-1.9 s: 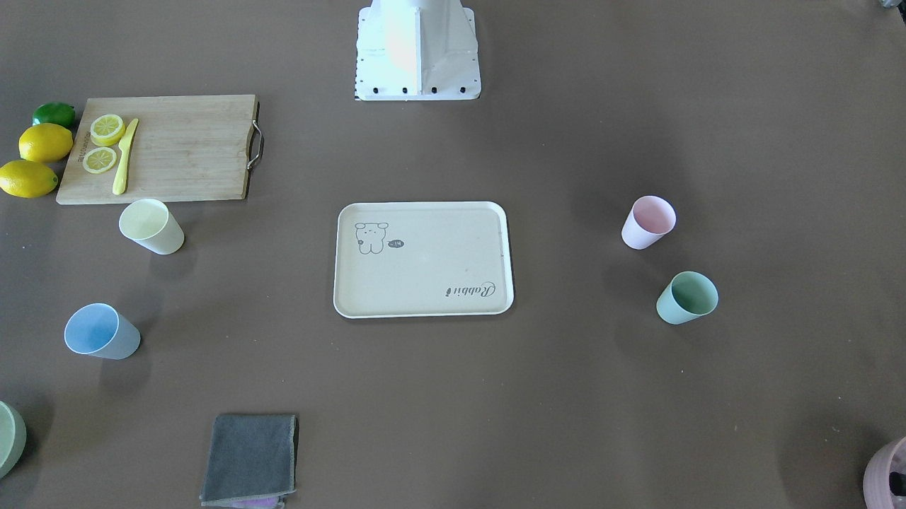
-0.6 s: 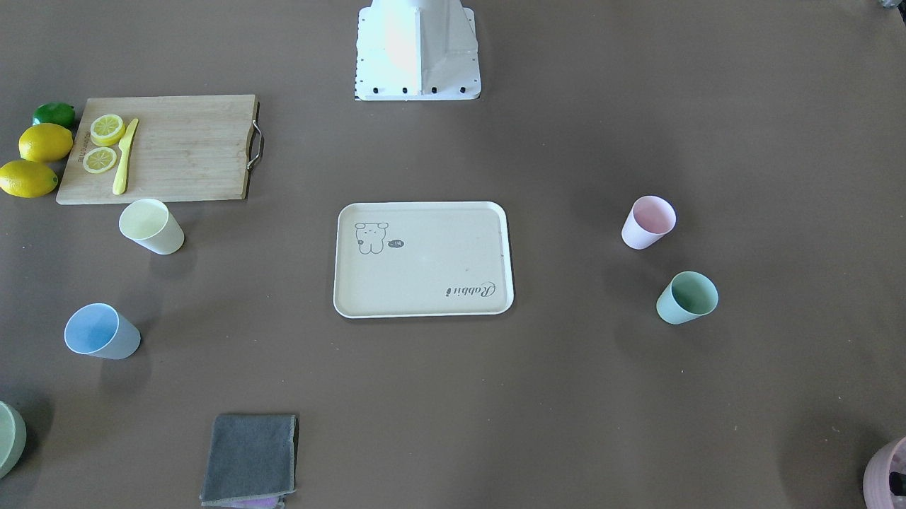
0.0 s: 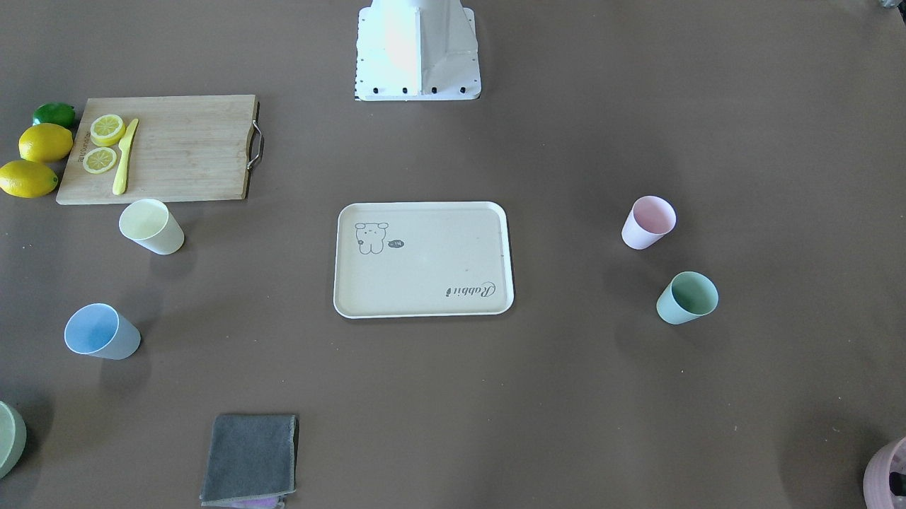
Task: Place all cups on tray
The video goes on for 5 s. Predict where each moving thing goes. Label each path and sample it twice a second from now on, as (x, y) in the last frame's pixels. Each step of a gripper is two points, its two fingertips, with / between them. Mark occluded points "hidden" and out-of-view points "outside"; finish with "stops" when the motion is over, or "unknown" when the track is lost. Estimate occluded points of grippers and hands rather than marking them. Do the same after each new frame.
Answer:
green cup: (687, 297) (687, 297) (687, 297) (687, 297) (669, 296) (626, 293) (572, 287) (481, 267) stops
robot's left gripper: outside (837, 296)/(777, 278) (764, 297)/(713, 285) (743, 298)/(703, 288) (716, 298)/(691, 292) (683, 301)/(681, 301) (585, 288)/(584, 288) (505, 267)/(504, 267) (506, 272)/(487, 269) (602, 304)/(545, 293) (646, 311)/(586, 297)
robot's right gripper: outside outside outside outside outside outside outside outside outside outside (62, 312)/outside

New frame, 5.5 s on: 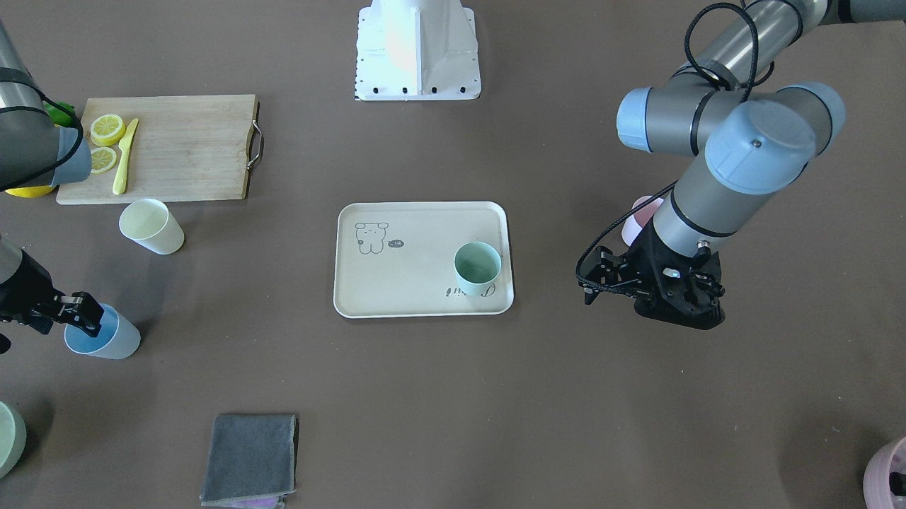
blue cup: (100, 331) (145, 337) (192, 340) (271, 313) (349, 285) (361, 281) stops
pink cup: (648, 222) (648, 222) (648, 222) (648, 222) (648, 222) (648, 222) (648, 222) (648, 222) (648, 222) (626, 219) (573, 211)
robot's left gripper: (649, 311)/(590, 298) (651, 311)/(592, 298) (651, 312)/(592, 299) (652, 313)/(593, 300) (652, 312)/(593, 300) (658, 309)/(600, 297) (688, 274)/(634, 263) (715, 242)/(664, 232) (694, 227)/(648, 216) (665, 226)/(645, 221) (603, 219)/(602, 219)
robot's right gripper: (95, 330)/(47, 328) (106, 334)/(101, 333) (178, 338)/(176, 338) (308, 294)/(306, 293) (343, 275)/(338, 273) (343, 290)/(303, 279) (254, 298)/(193, 287) (116, 290)/(44, 286) (46, 280)/outside (28, 270)/outside (12, 243)/outside

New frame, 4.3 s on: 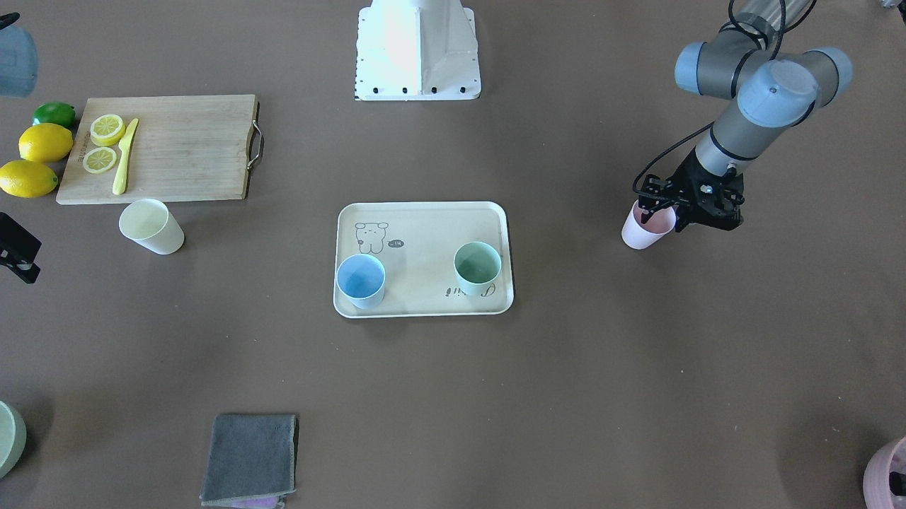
pink cup: (648, 222) (596, 214) (544, 208) (495, 204) (483, 208) stops
pale yellow cup: (151, 226) (151, 226) (151, 226) (151, 226) (151, 226) (151, 226) (164, 226) (192, 226) (220, 226) (275, 218) (348, 209)
robot's left gripper: (681, 226)/(642, 216) (634, 223)/(632, 222) (548, 208)/(547, 207) (501, 204)/(500, 204) (509, 212)/(492, 209) (565, 229)/(511, 217) (605, 243)/(548, 230) (609, 244)/(551, 231) (622, 247)/(563, 234) (723, 266)/(660, 251) (804, 290)/(737, 272)
robot's right gripper: (34, 276)/outside (19, 254)/outside (5, 237)/outside (10, 232)/outside (66, 232)/(4, 232) (113, 225)/(57, 225) (154, 214)/(103, 214) (152, 223)/(121, 222) (177, 230)/(175, 230) (264, 217)/(262, 217) (340, 205)/(339, 205)

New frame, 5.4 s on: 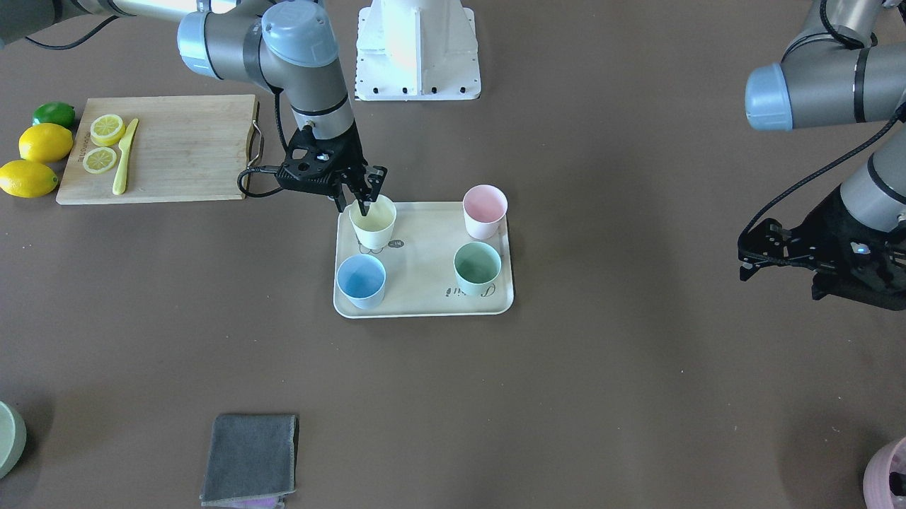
robot's left gripper: (813, 291)/(745, 273) (850, 287)/(782, 273) outside outside outside outside outside outside stops
robot's right gripper: (361, 212)/(344, 209) (352, 218)/(301, 212) (197, 262)/(132, 260) outside outside outside outside outside outside outside outside

